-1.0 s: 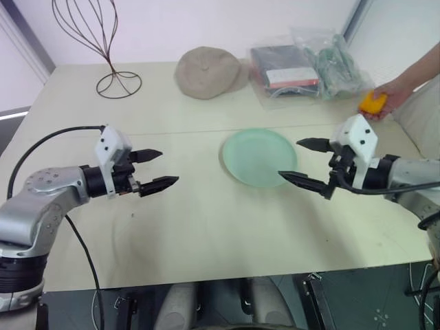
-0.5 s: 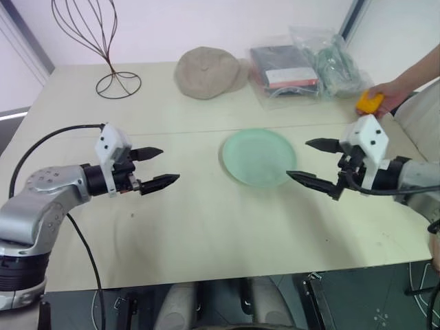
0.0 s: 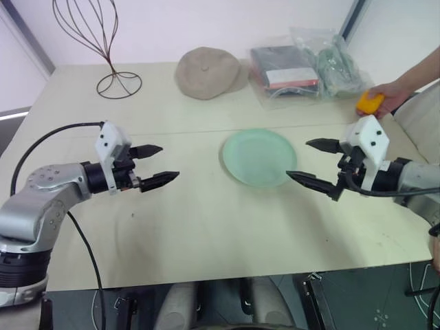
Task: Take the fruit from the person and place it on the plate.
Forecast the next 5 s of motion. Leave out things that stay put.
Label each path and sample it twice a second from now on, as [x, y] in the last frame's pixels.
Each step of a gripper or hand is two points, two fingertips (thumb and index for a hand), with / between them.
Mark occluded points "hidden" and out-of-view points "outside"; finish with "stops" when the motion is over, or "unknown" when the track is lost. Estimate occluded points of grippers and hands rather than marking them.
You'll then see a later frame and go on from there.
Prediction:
yellow-orange toy fruit: [370, 102] [338, 84] [157, 51] [157, 55] [158, 61] [156, 61] [158, 64] [196, 66] [236, 106] [253, 147] [245, 161]
left gripper: [164, 148]/[180, 173] [164, 146]/[181, 170] [160, 130]/[181, 152] [145, 95]/[176, 119] [135, 61]/[173, 90] [137, 52]/[171, 75] [143, 57]/[171, 76] [184, 59]/[204, 74] [231, 98]/[242, 113] [250, 138]/[256, 155] [244, 149]/[249, 170]
right gripper: [305, 143]/[286, 172] [306, 143]/[286, 172] [305, 144]/[285, 172] [304, 143]/[284, 172] [302, 143]/[282, 171] [302, 141]/[282, 170] [302, 140]/[281, 169] [301, 142]/[282, 172] [305, 140]/[280, 167] [305, 153]/[278, 177] [305, 154]/[278, 178]
human hand: [368, 96]/[357, 110] [335, 75]/[323, 92] [153, 43]/[153, 47] [154, 47]/[151, 47] [158, 54]/[151, 49] [154, 53]/[149, 47] [150, 31]/[152, 49] [366, 113]/[363, 110] [371, 118]/[368, 120] stops

